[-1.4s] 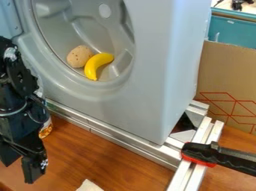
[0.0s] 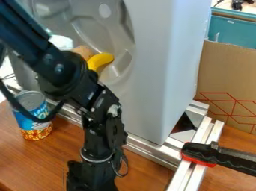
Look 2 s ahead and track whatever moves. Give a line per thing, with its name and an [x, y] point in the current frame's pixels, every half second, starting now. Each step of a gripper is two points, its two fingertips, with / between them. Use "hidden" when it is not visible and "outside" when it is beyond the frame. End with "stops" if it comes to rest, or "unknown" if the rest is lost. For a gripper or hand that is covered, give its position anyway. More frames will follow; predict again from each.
cream folded cloth: hidden [96, 190] [96, 190] [75, 183] [45, 187]
black robot gripper: outside outside outside [58, 180]/[78, 190] [29, 184]/[50, 190]

